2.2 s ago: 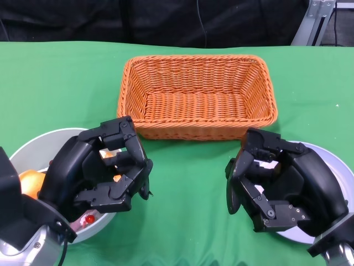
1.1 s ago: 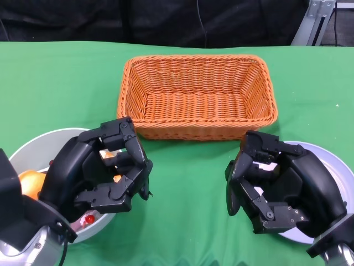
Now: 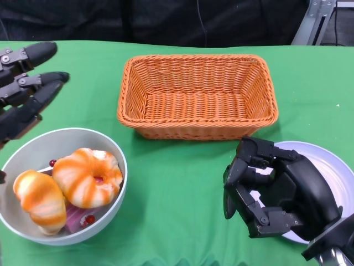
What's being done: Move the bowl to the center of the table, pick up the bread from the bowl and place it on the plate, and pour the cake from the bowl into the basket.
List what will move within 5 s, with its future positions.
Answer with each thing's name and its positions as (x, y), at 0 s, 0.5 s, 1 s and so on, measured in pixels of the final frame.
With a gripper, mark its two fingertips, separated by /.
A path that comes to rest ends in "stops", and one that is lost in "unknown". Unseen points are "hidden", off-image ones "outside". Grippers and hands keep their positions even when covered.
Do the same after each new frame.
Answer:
grey bowl with cake slices: (62, 186) (62, 186) (62, 186) (61, 187) (65, 188) (76, 190) (91, 193) (110, 196) (143, 202) (163, 205) (178, 208)
orange-striped ring bread: (87, 178) (87, 178) (87, 178) (87, 178) (91, 179) (101, 180) (115, 183) (133, 186) (164, 191) (181, 195) (195, 198)
orange-striped ring bread: (40, 202) (40, 202) (40, 202) (40, 202) (45, 203) (57, 206) (71, 209) (90, 213) (123, 221) (141, 224) (156, 227)
left gripper: (62, 82)/(56, 47) (35, 90)/(22, 52) (28, 119)/(5, 86) (30, 129)/(9, 106) (37, 137)/(20, 121) (55, 142)/(38, 125) (71, 147)/(54, 129) (89, 151)/(69, 132) (117, 160)/(97, 144) (130, 162)/(114, 144) (138, 159)/(124, 138)

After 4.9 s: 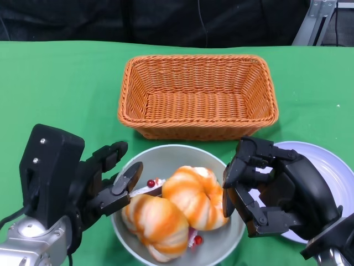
orange-striped ring bread: (195, 198) (193, 197) (191, 197) (190, 197) stops
left gripper: (141, 163)/(127, 145) (128, 142)/(116, 112) (115, 121)/(105, 80) (101, 120)/(107, 107) (90, 120)/(99, 115) (89, 121)/(98, 116) (93, 124)/(101, 120) (98, 128)/(104, 124) (100, 132)/(105, 129) (102, 136)/(108, 133) (104, 138)/(110, 134)
right gripper: (226, 216)/(225, 187) (228, 213)/(226, 182) (229, 209)/(227, 177) (226, 202)/(212, 165) (220, 215)/(194, 152) (211, 226)/(181, 152) (202, 229)/(171, 160) (194, 232)/(161, 169) (192, 238)/(158, 179) (189, 238)/(155, 179) (185, 231)/(152, 182)

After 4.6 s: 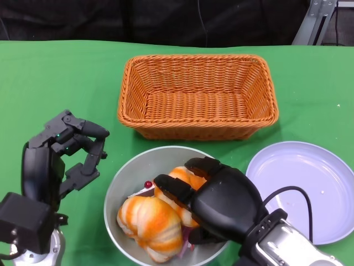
orange-striped ring bread: (189, 197) (187, 197) (186, 195) (183, 181) (183, 153) (189, 127) (194, 113) (210, 119) (239, 142) (261, 158) (280, 166)
left gripper: (103, 137)/(109, 134) (104, 138)/(110, 134) (104, 140)/(111, 136) (103, 142)/(111, 139) (104, 144)/(111, 141) (104, 144)/(112, 140) (103, 144)/(111, 141) (100, 143)/(109, 140) (98, 143)/(107, 140) (95, 144)/(104, 141) (90, 144)/(99, 141)
right gripper: (189, 238)/(154, 180) (184, 230)/(152, 182) (178, 222)/(150, 185) (172, 207)/(151, 176) (173, 180)/(153, 150) (179, 155)/(162, 125) (182, 142)/(167, 112) (198, 144)/(184, 118) (228, 166)/(215, 141) (251, 180)/(238, 156) (270, 185)/(258, 162)

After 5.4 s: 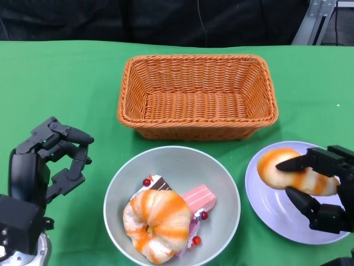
orange-striped ring bread: (298, 173) (309, 176) (308, 179) (304, 183) (298, 193) (286, 202) (279, 201) (282, 208) stops
left gripper: (86, 144)/(93, 140) (86, 145)/(92, 141) (87, 147)/(93, 143) (88, 149)/(94, 146) (89, 150)/(95, 147) (90, 151)/(96, 148) (90, 152)/(96, 148) (89, 153)/(96, 150) (89, 155)/(96, 152) (92, 156)/(99, 153) (97, 157)/(103, 154)
right gripper: (285, 189)/(275, 166) (294, 192)/(286, 168) (292, 195)/(285, 170) (288, 201)/(279, 174) (286, 218)/(271, 188) (284, 240)/(262, 199) (279, 245)/(258, 192) (274, 241)/(255, 181) (247, 222)/(234, 155) (218, 209)/(205, 139) (192, 216)/(171, 143)

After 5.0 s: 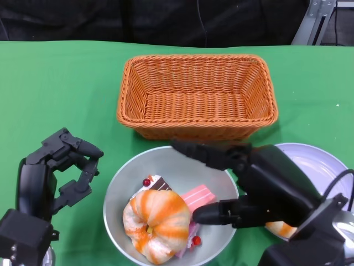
orange-striped ring bread: (157, 226) (157, 226) (157, 226) (156, 225) (155, 224) (154, 223) (153, 224) (153, 226) (154, 223) (157, 216) (162, 203)
left gripper: (97, 157)/(103, 154) (102, 157)/(109, 154) (105, 156)/(109, 153) (102, 151)/(105, 148) (96, 145)/(102, 142) (91, 140)/(99, 135) stops
right gripper: (192, 216)/(171, 143) (183, 227)/(150, 162) (174, 232)/(140, 175) (171, 237)/(138, 182) (169, 240)/(138, 187) (167, 243)/(138, 192) (165, 243)/(136, 198) (162, 242)/(134, 203) (159, 239)/(134, 203) (161, 231)/(138, 196) (164, 217)/(144, 183)

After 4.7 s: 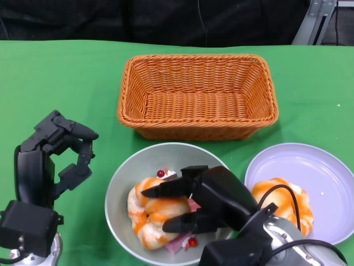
orange-striped ring bread: (159, 213) (163, 197) (175, 175) (197, 150) (238, 138) (266, 157) (289, 171) (289, 173) (289, 174) stops
left gripper: (90, 140)/(98, 136) (91, 141)/(98, 137) (90, 141)/(97, 137) (90, 141)/(95, 137) (86, 141)/(91, 137) (79, 143)/(84, 140) (72, 145)/(78, 141) stops
right gripper: (163, 227)/(141, 193) (165, 210)/(146, 176) (177, 188)/(163, 155) (201, 164)/(193, 132) (243, 152)/(240, 121) (269, 167)/(268, 139) (291, 179)/(292, 154) (295, 179)/(296, 152) (299, 178)/(301, 150) (301, 177)/(303, 146) (292, 170)/(295, 130)

